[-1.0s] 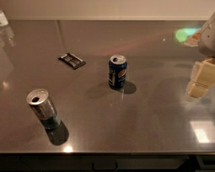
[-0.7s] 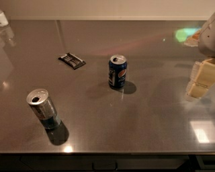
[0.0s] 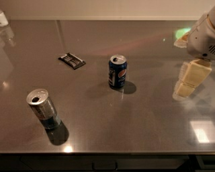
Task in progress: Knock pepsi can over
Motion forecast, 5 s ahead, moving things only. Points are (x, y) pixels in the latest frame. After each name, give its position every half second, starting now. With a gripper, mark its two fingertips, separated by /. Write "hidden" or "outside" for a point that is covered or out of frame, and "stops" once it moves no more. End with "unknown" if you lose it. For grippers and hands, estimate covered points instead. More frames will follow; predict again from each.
blue Pepsi can: (118, 72) (118, 72) (118, 72) (118, 72) (118, 72) (117, 71) (116, 69) (115, 68) (114, 67) (114, 65) (120, 63)
robot gripper: (177, 98)/(175, 45) (160, 95)/(162, 47) (145, 92)/(151, 49) (135, 90)/(142, 50) (127, 88)/(135, 51) (121, 83)/(129, 54) (115, 78)/(122, 57) (111, 74)/(118, 59) (109, 72)/(116, 58) (111, 70)/(116, 57) (118, 70)/(122, 56)

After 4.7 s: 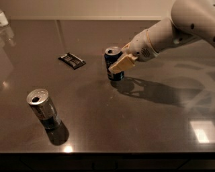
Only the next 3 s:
blue Pepsi can: (114, 64) (123, 63) (132, 63) (136, 67) (139, 71) (142, 75) (142, 79)
robot gripper: (111, 70)/(117, 56) (121, 70)/(124, 56) (131, 71)/(132, 56) (135, 75)/(136, 60) (139, 79)/(139, 64) (141, 84)/(141, 68) (141, 87)/(141, 72)

